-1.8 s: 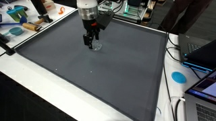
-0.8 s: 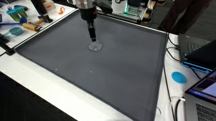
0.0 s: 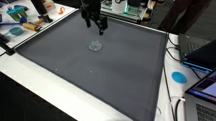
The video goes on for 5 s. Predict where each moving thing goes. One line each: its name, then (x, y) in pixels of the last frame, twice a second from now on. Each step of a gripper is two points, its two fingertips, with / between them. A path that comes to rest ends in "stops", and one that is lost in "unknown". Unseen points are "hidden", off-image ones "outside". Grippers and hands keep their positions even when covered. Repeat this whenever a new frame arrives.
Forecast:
gripper: (89, 28)/(101, 35) (91, 24)/(105, 32) (94, 26)/(108, 34) (98, 31)/(111, 39) (99, 32)/(112, 40) (94, 33)/(108, 42) (86, 33)/(100, 43) (83, 36)/(95, 44) (79, 38)/(89, 45) (77, 40)/(83, 47) (79, 36)/(82, 42)

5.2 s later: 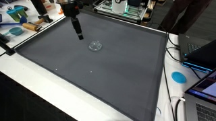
gripper: (80, 34)/(82, 40) (82, 32)/(84, 36) (84, 29)/(87, 33) (87, 27)/(92, 30) (91, 24)/(99, 27) (94, 21)/(105, 24) (96, 16)/(110, 19) (96, 12)/(111, 16) (95, 11)/(111, 15) (95, 11)/(110, 15) (98, 17)/(114, 18)

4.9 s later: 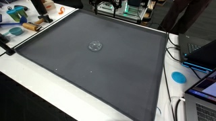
gripper: (97, 14)/(113, 16) (98, 26)/(113, 25) (95, 35)/(109, 32) (94, 35)/(108, 33) (91, 39)/(104, 35) (90, 44)/(103, 41) (88, 45)/(101, 42) (88, 45)/(101, 43) (92, 46)/(97, 46) (94, 46)/(95, 46) (94, 46)/(95, 46)

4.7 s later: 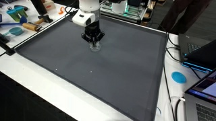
gripper: (94, 46)/(95, 46) (94, 46)/(95, 46) (91, 47)/(97, 46) (87, 46)/(101, 44) (87, 45)/(101, 44) (90, 41)/(105, 40) (93, 34)/(109, 34) (96, 28)/(112, 31) (99, 23)/(115, 29) (102, 20)/(117, 28) (102, 19)/(118, 27)

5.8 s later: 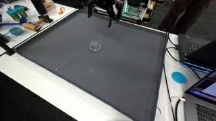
gripper: (90, 17)/(108, 26) (77, 20)/(94, 28) (70, 23)/(81, 28) (73, 24)/(78, 28) (74, 24)/(78, 28) (76, 23)/(81, 25) (78, 23)/(85, 24) (84, 24)/(94, 25) (90, 25)/(103, 25) (94, 27)/(107, 25) (97, 27)/(110, 25)

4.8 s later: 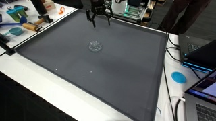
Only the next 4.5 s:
gripper: (96, 27)/(109, 25) (98, 28)/(112, 25) (97, 26)/(112, 24) (95, 23)/(110, 23) (94, 23)/(110, 22) (89, 23)/(103, 26) (89, 27)/(99, 34) (94, 31)/(102, 39) (94, 36)/(101, 44) (91, 39)/(98, 47)

